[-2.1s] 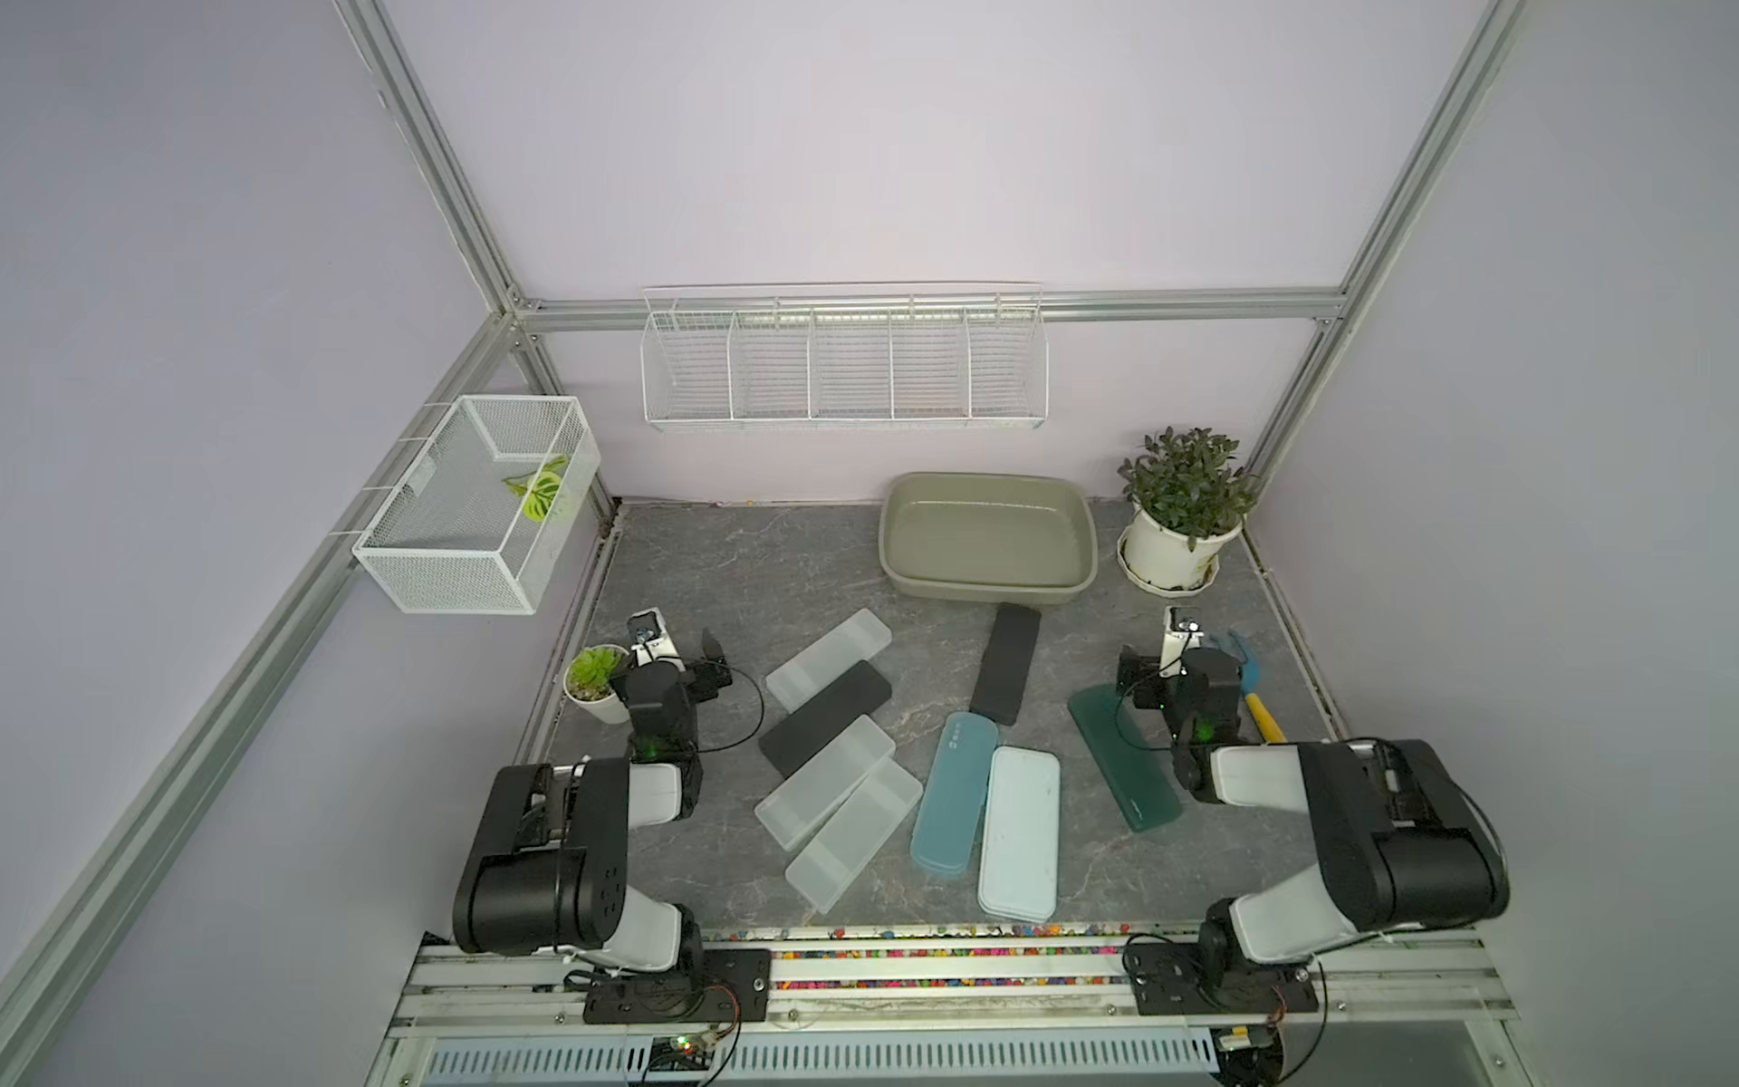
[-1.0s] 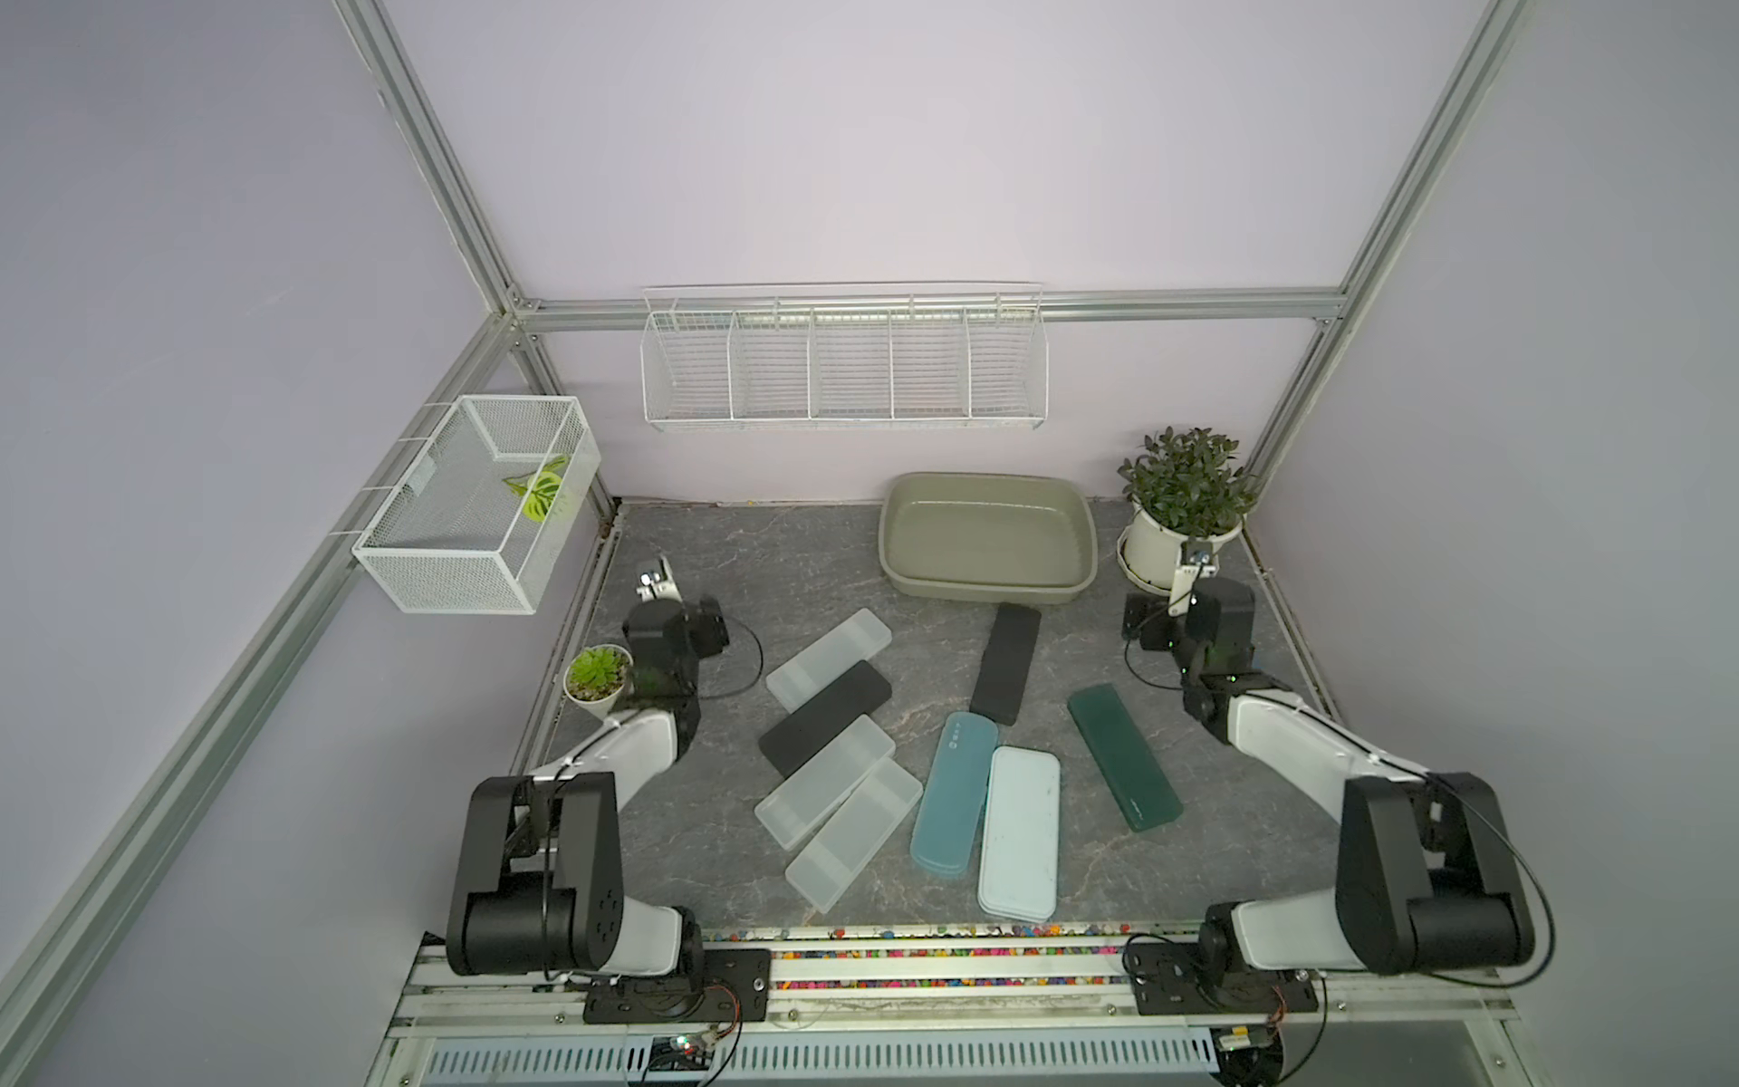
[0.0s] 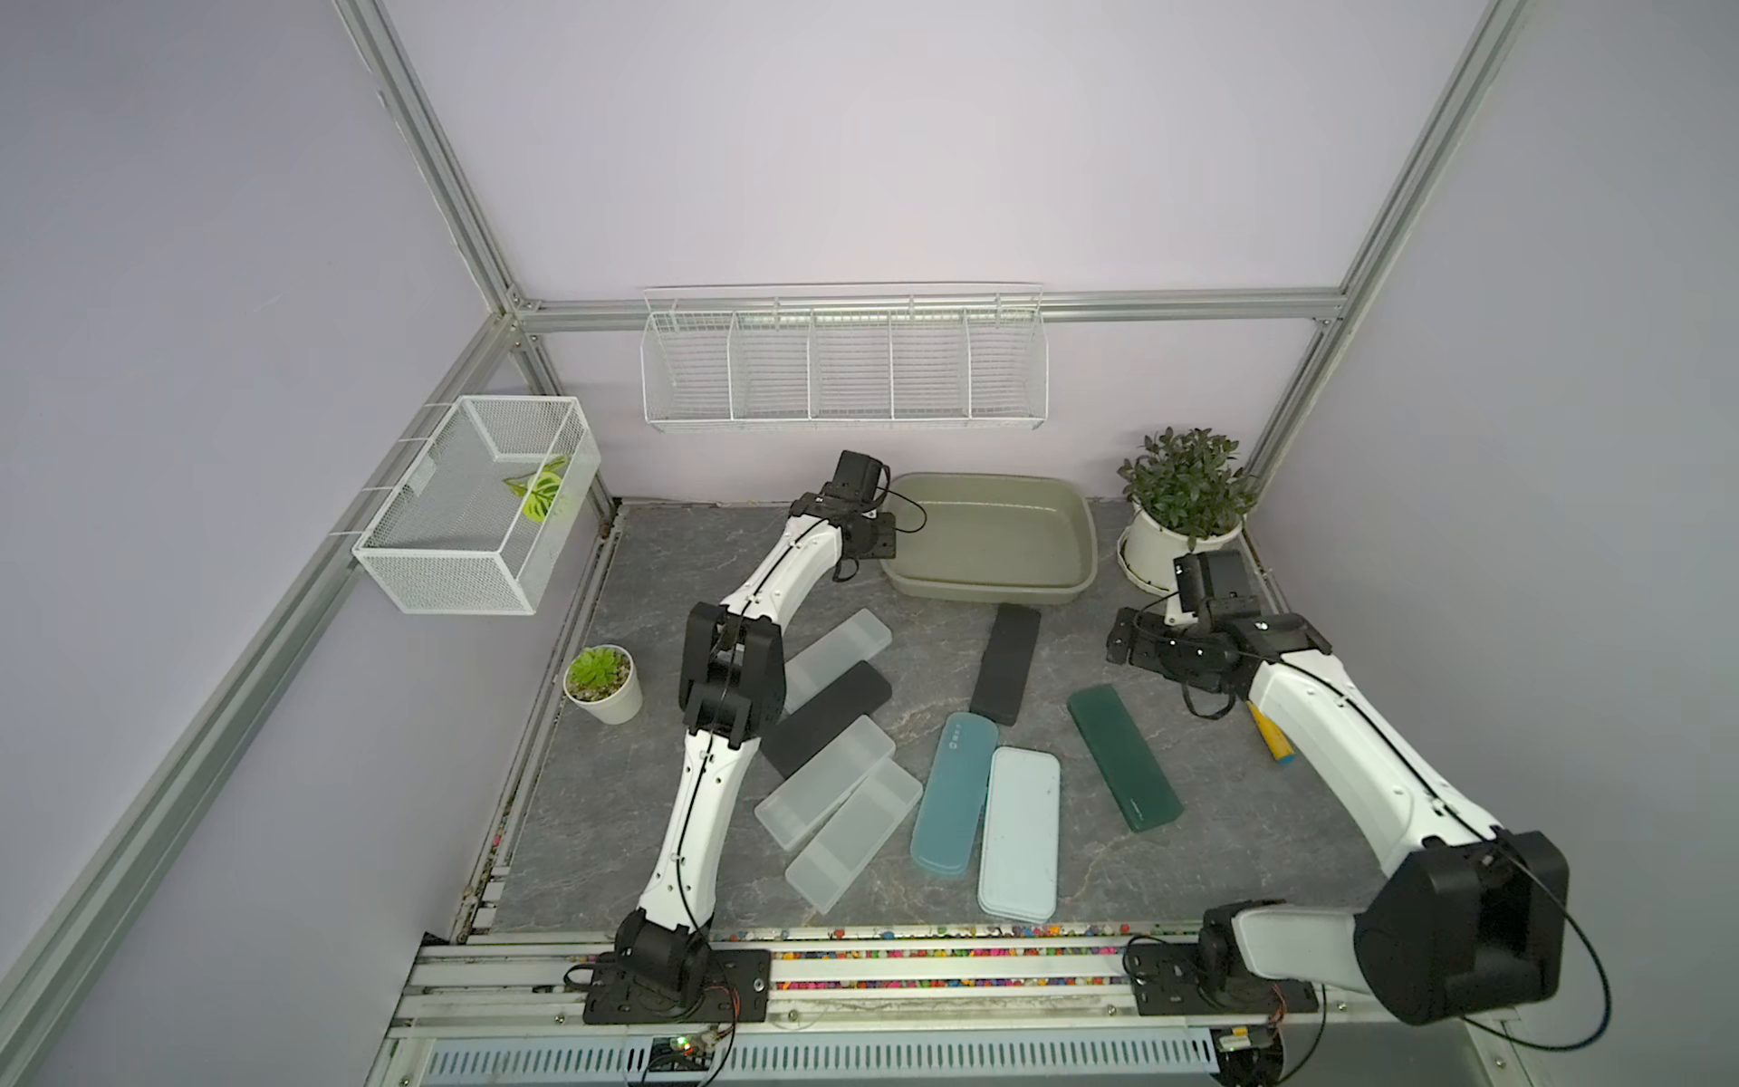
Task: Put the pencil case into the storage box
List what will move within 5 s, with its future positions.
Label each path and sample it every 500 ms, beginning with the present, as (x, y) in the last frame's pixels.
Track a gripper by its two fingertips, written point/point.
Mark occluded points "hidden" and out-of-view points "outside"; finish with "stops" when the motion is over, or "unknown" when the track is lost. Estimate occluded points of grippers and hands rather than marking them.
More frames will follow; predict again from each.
grey-green storage box: (986, 535) (978, 538) (936, 546) (903, 563) (917, 579) stops
dark green pencil case: (1122, 755) (1122, 755) (1122, 755) (1122, 755) (1125, 753) (1106, 719) (1046, 640) (985, 562) (980, 568) (986, 590) (985, 591)
translucent pencil case: (829, 658) (829, 658) (819, 666) (799, 685) (787, 695) stops
teal blue pencil case: (954, 794) (949, 810) (943, 834) stops
left gripper: (872, 557)/(894, 543) (873, 564)/(891, 553) (838, 582)/(856, 571) (800, 604)/(820, 595) (807, 620)/(826, 611) (796, 624)/(818, 617) (769, 616)/(798, 611) (742, 608)/(778, 605) (738, 610)/(777, 607) (754, 622)/(796, 621) (830, 662)/(877, 667)
right gripper: (1111, 649)/(1136, 617) (1111, 652)/(1136, 620) (1110, 679)/(1144, 653) (1105, 731)/(1156, 714) (1102, 748)/(1155, 735) (1080, 720)/(1131, 715) (1023, 646)/(1071, 642) (965, 572)/(1012, 569) (958, 573)/(1005, 569) (972, 597)/(1020, 590) (1022, 632)/(1063, 616)

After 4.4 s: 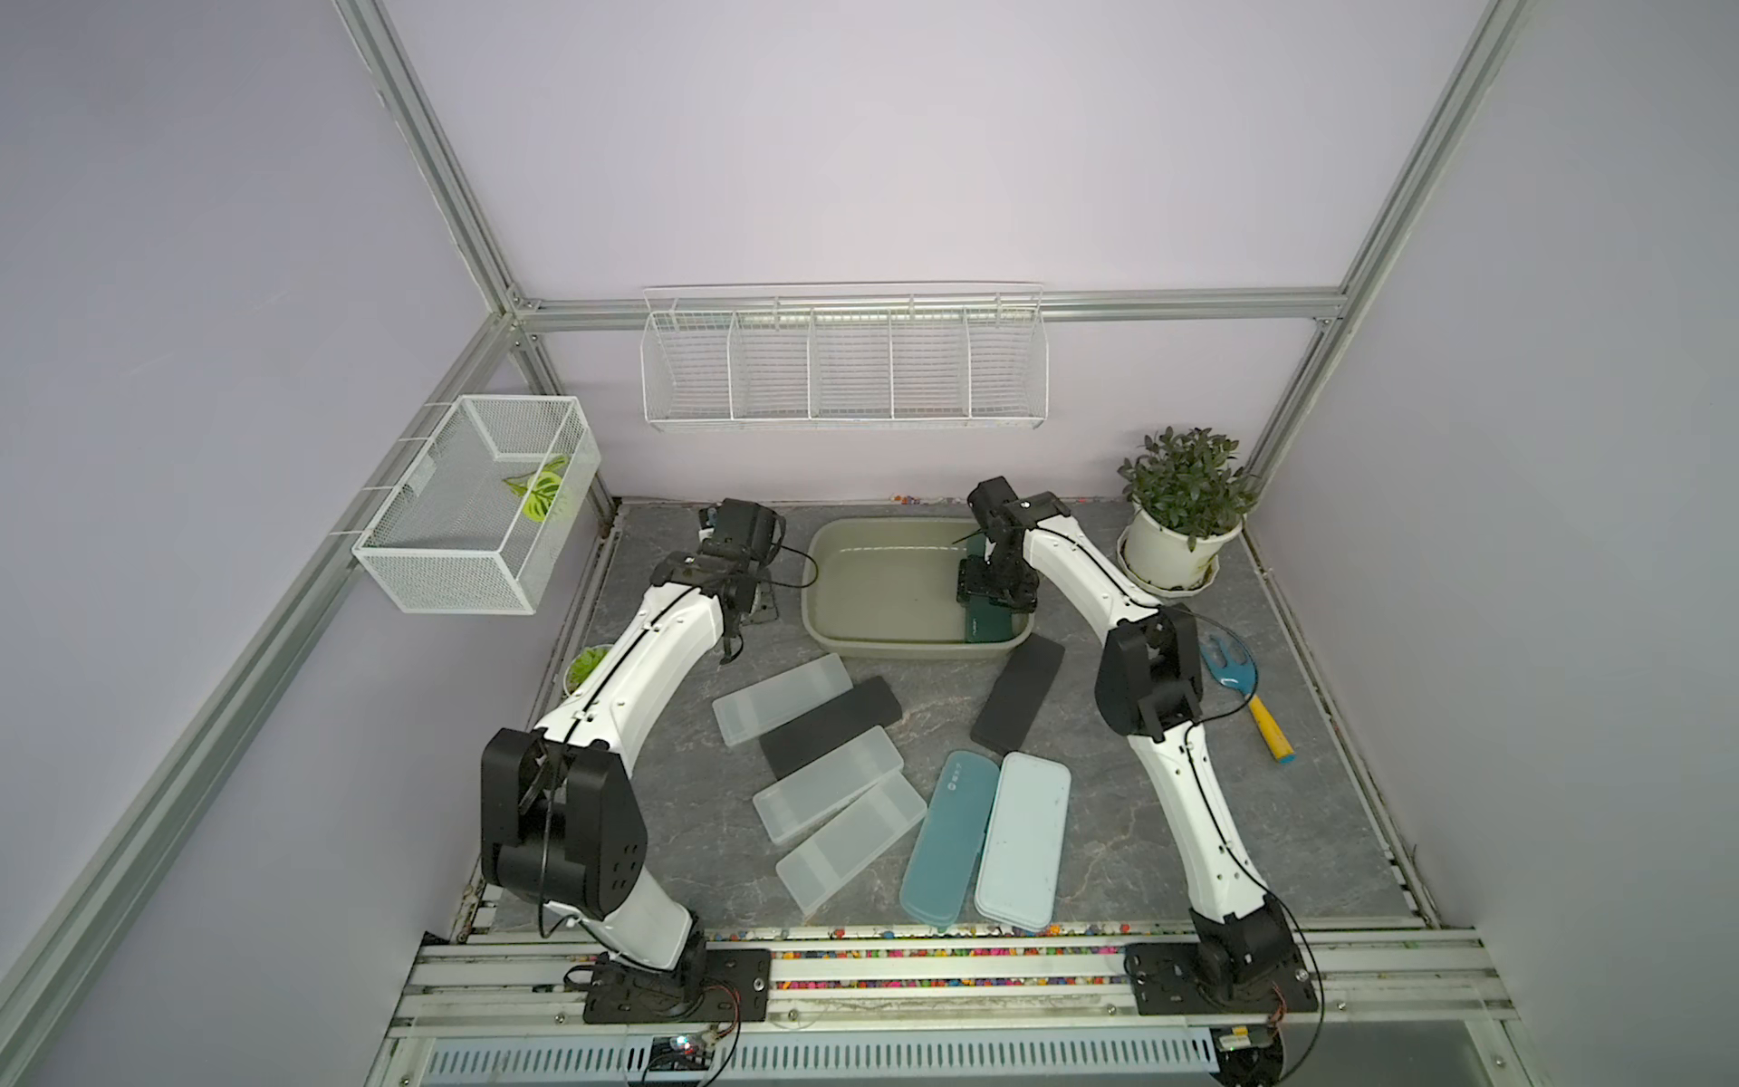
black pencil case: (1016, 693) (1016, 693) (1016, 693) (1016, 693) (1016, 693) (1016, 693) (1030, 696) (1054, 647) (935, 546) (927, 587) (927, 590)
left gripper: (739, 614)/(780, 611) (815, 654)/(860, 658) (891, 694)/(941, 704) (967, 734)/(1022, 750) (976, 717)/(1035, 737) (981, 707)/(1043, 728) (1000, 706)/(1046, 731) (1027, 663)/(1076, 690) (910, 571)/(962, 576) (905, 601)/(952, 604) (905, 601)/(951, 603)
right gripper: (962, 590)/(1011, 584) (1012, 625)/(1054, 611) (1062, 660)/(1098, 637) (1111, 696)/(1141, 663) (1118, 699)/(1146, 665) (1122, 707)/(1149, 671) (1130, 712)/(1158, 677) (1147, 707)/(1174, 671) (1125, 693)/(1155, 658) (1115, 685)/(1145, 650) (1109, 685)/(1139, 649)

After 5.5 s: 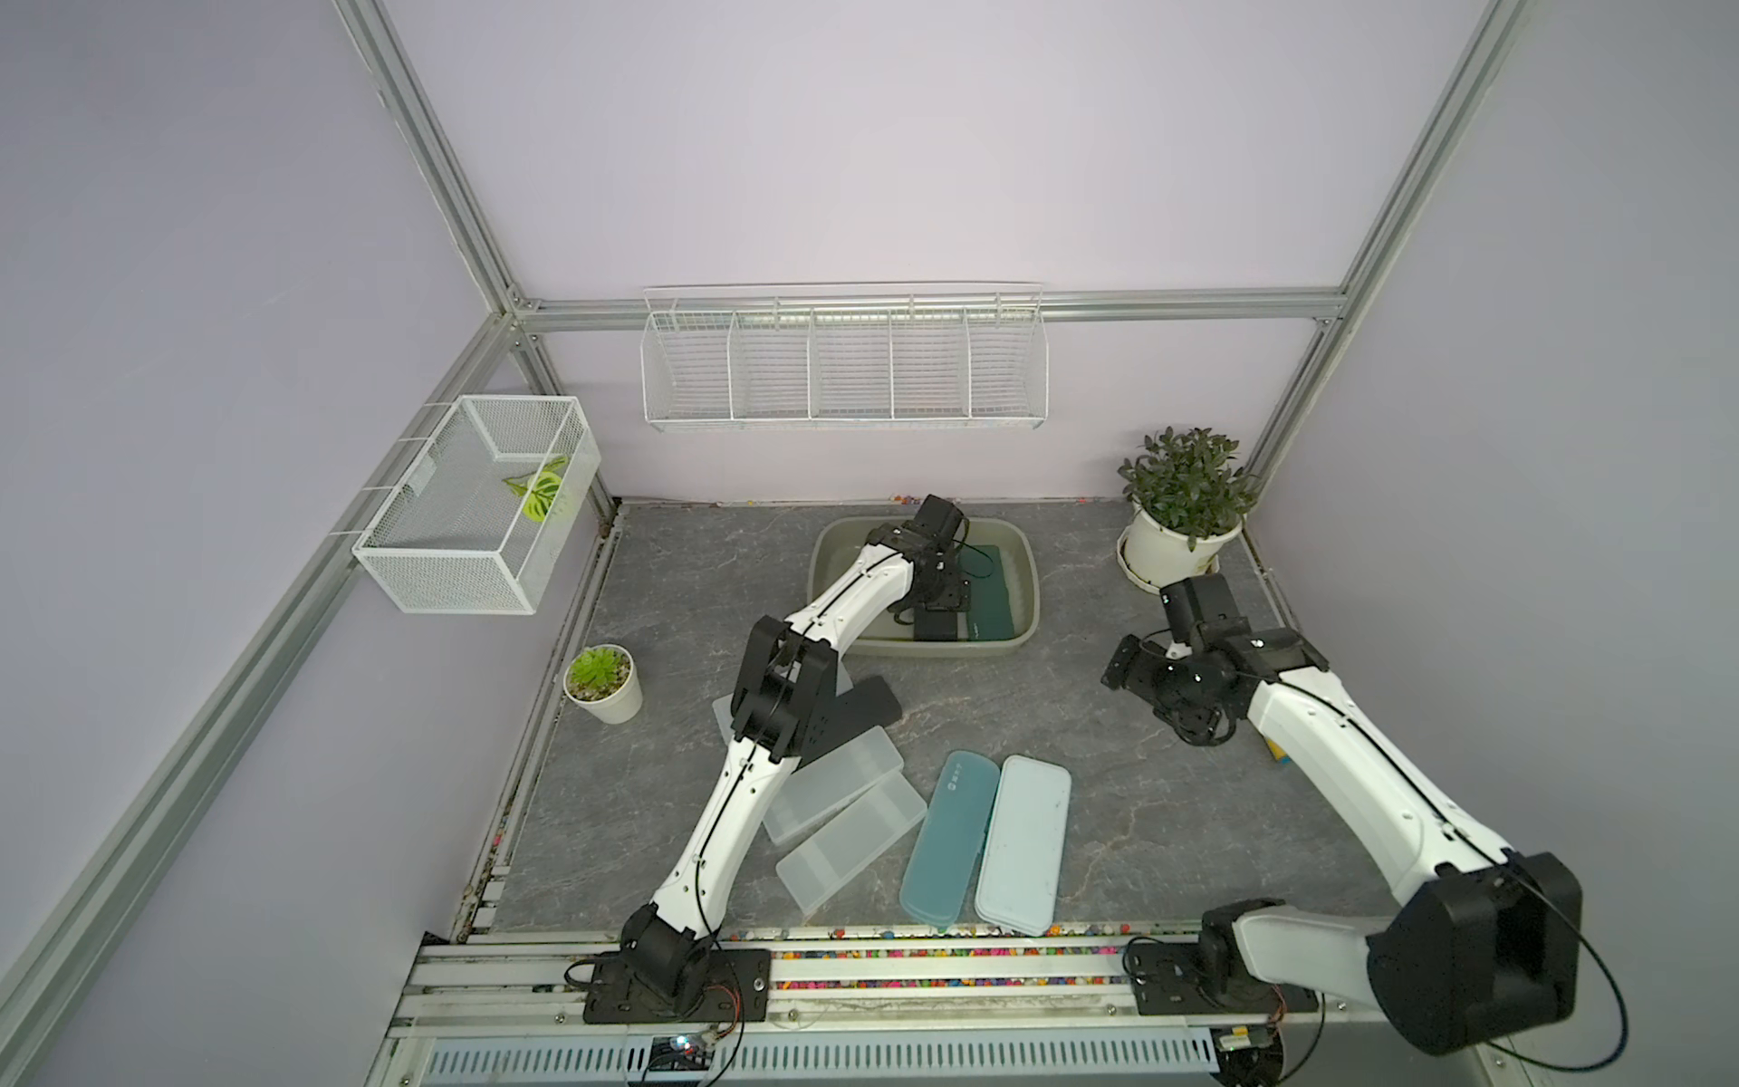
translucent pencil case: (780, 698) (780, 698) (780, 698) (780, 698) (779, 698) (770, 692) (757, 682) (756, 677) (838, 587) (884, 576) (880, 590)
left gripper: (908, 603)/(965, 606) (835, 645)/(887, 658) (762, 687)/(809, 711) (755, 691)/(804, 717) (758, 690)/(806, 717) (758, 686)/(795, 713) (740, 675)/(784, 698) (734, 675)/(783, 686) (814, 591)/(864, 601) (860, 578)/(909, 584) (857, 589)/(907, 596)
right gripper: (1106, 682)/(1133, 647) (1091, 688)/(1118, 652) (1075, 695)/(1102, 657) (1076, 698)/(1103, 660) (1075, 698)/(1102, 660) (1069, 697)/(1096, 659) (1062, 684)/(1084, 646) (1062, 682)/(1081, 644) (1063, 679)/(1084, 641) (1074, 677)/(1096, 639) (1084, 680)/(1106, 639)

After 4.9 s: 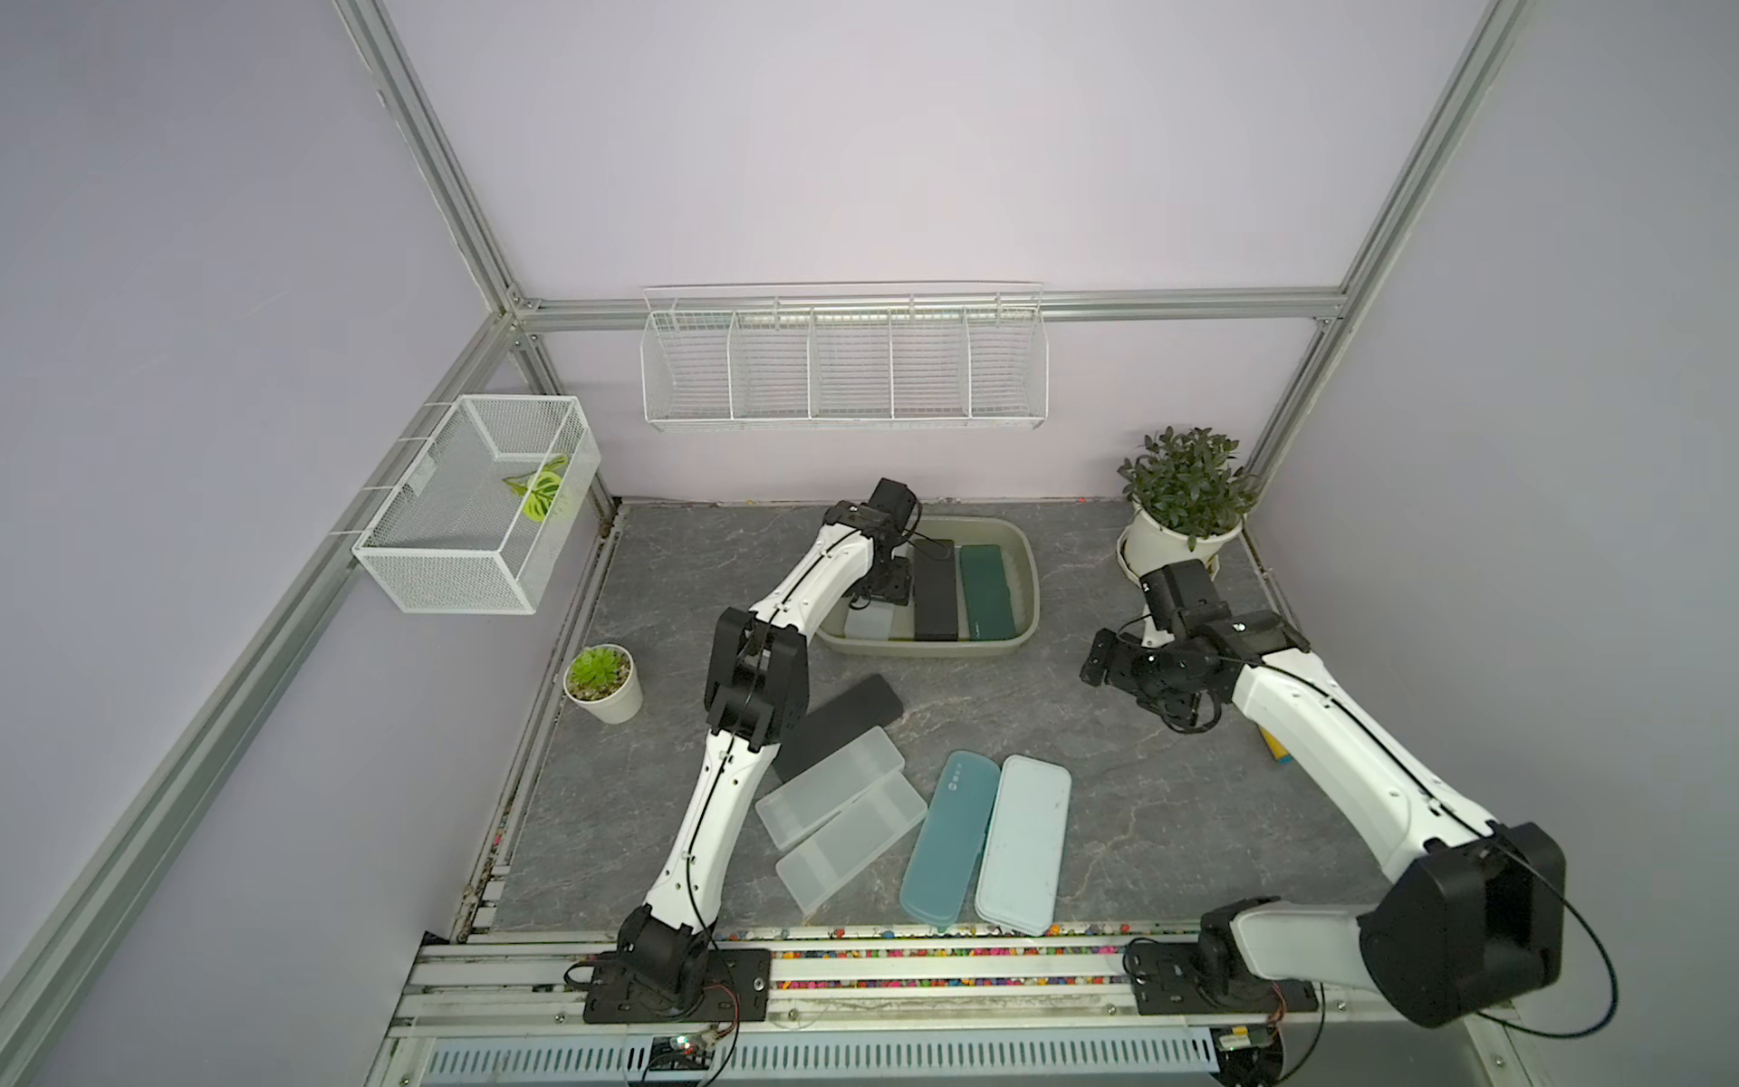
teal blue pencil case: (948, 837) (948, 837) (948, 837) (948, 837) (948, 837) (948, 837) (948, 837) (948, 835) (944, 736) (866, 570) (859, 569)
left gripper: (856, 590)/(905, 598) (860, 588)/(914, 590) (860, 598)/(917, 598) (842, 654)/(899, 664) (899, 785)/(956, 813) (916, 840)/(981, 861) (913, 844)/(983, 866) (915, 843)/(979, 863) (909, 742)/(972, 764) (842, 574)/(898, 584) (836, 569)/(890, 577)
right gripper: (1084, 679)/(1106, 639) (1084, 682)/(1106, 642) (1085, 687)/(1107, 646) (1088, 697)/(1112, 656) (1095, 715)/(1120, 674) (1095, 726)/(1120, 685) (1097, 732)/(1120, 692) (1098, 736)/(1120, 695) (1093, 721)/(1117, 680) (1070, 699)/(1094, 659) (1056, 679)/(1078, 641)

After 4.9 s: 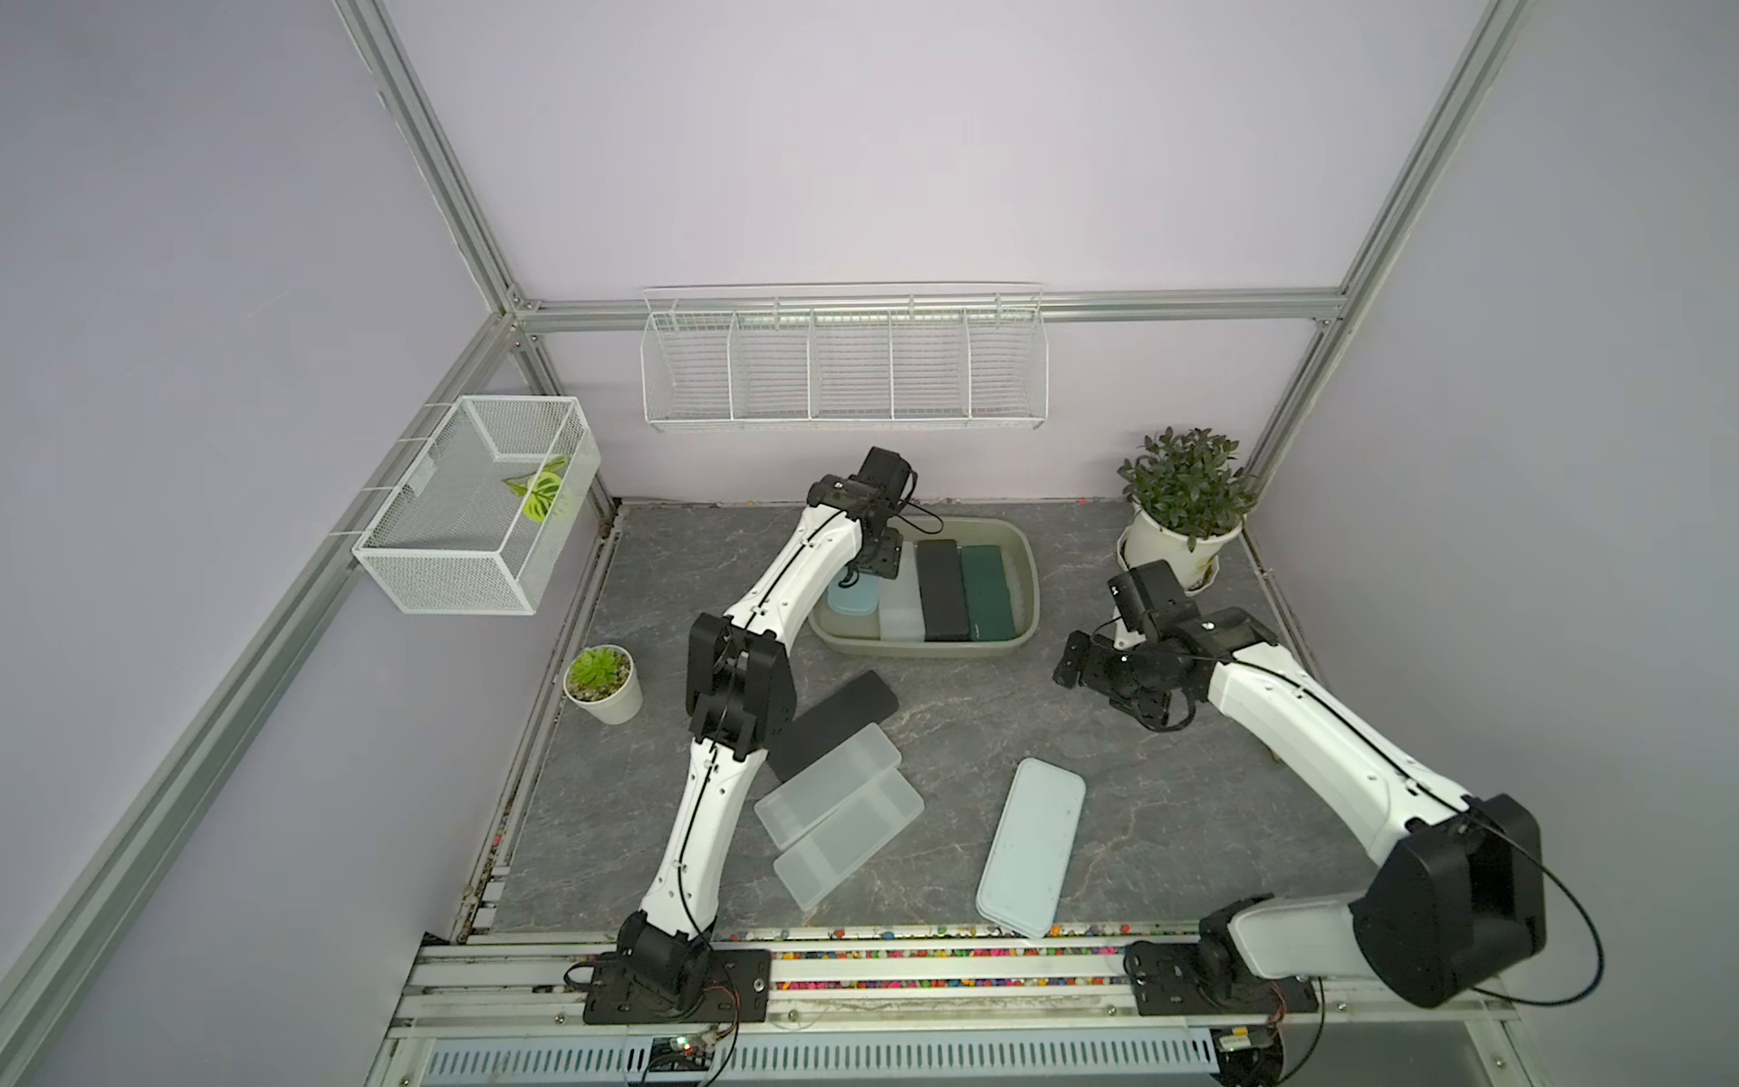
teal blue pencil case: (861, 565) (848, 584) (851, 587) (846, 593) stops
pale blue pencil case: (1030, 848) (1030, 848) (1030, 848) (1030, 848) (1030, 848) (1030, 848) (1030, 848) (1027, 841) (1025, 824) (1036, 779) (983, 619)
left gripper: (840, 565)/(894, 573) (823, 582)/(875, 590) (823, 582)/(883, 590) (822, 580)/(882, 587) (821, 579)/(881, 585) (852, 653)/(915, 658) (913, 795)/(978, 797) (953, 828)/(1013, 826) (977, 830)/(1028, 828) (941, 783)/(992, 772) (860, 650)/(896, 621)
right gripper: (1057, 679)/(1079, 641) (1052, 677)/(1073, 639) (1052, 677)/(1071, 639) (1047, 678)/(1066, 639) (1042, 679)/(1061, 639) (1052, 749)/(1085, 737) (1052, 821)/(1104, 854) (1038, 831)/(1075, 864) (1031, 811)/(1065, 842) (1038, 771)/(1074, 796) (986, 615)/(1022, 637)

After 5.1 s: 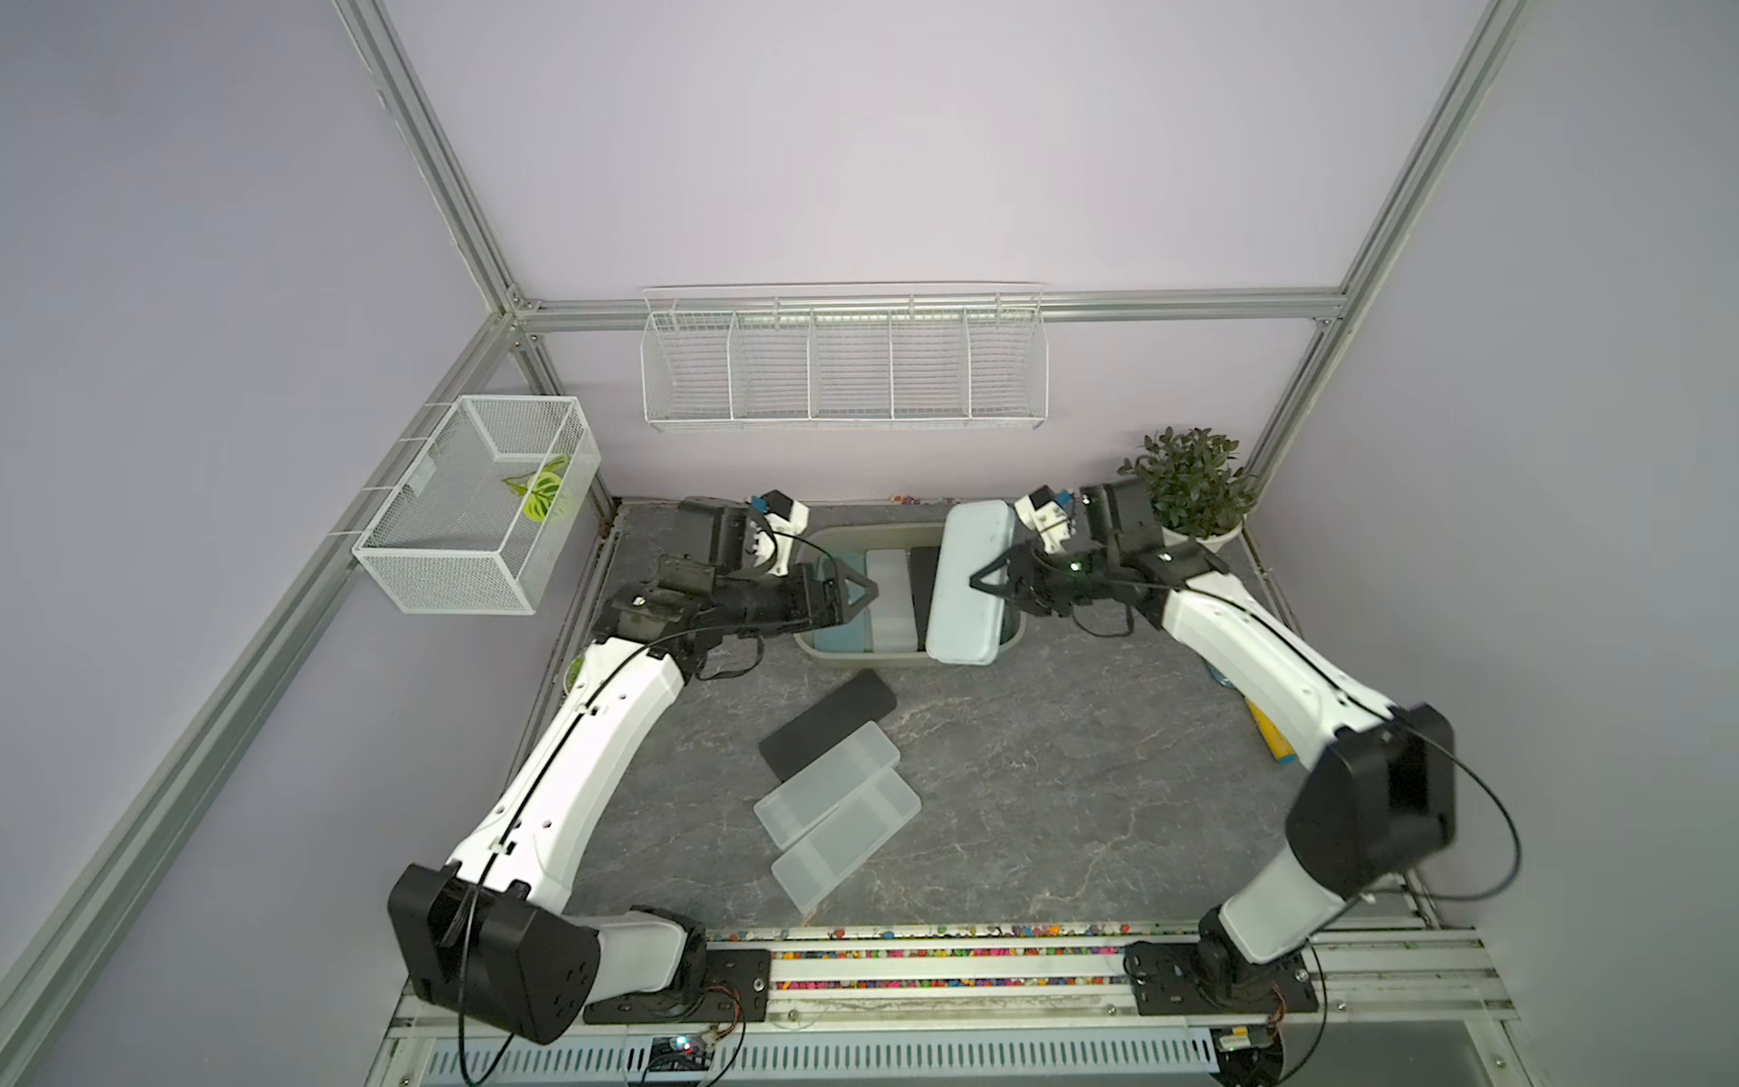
pale blue pencil case: (970, 582) (859, 549) (850, 567) (841, 585) (834, 598) stops
translucent pencil case: (848, 840) (848, 840) (848, 840) (848, 840) (848, 840) (848, 840) (848, 840) (848, 840) (852, 841) (871, 849) (880, 853)
left gripper: (842, 620)/(875, 587) (780, 633)/(780, 598) (775, 639)/(776, 605) (770, 645)/(772, 612) (765, 667)/(774, 636) (757, 753)/(802, 733) (768, 829)/(843, 815) (761, 851)/(850, 832) (771, 852)/(864, 838) (820, 845)/(907, 854) (840, 842)/(924, 867)
right gripper: (973, 579)/(1008, 601) (861, 546)/(894, 560) (850, 560)/(887, 577) (839, 574)/(880, 594) (846, 589)/(888, 611) (917, 613)/(953, 635) (958, 652)/(999, 665) (970, 669)/(1013, 677) (978, 678)/(1021, 683) (991, 683)/(1035, 690) (1008, 688)/(1052, 696)

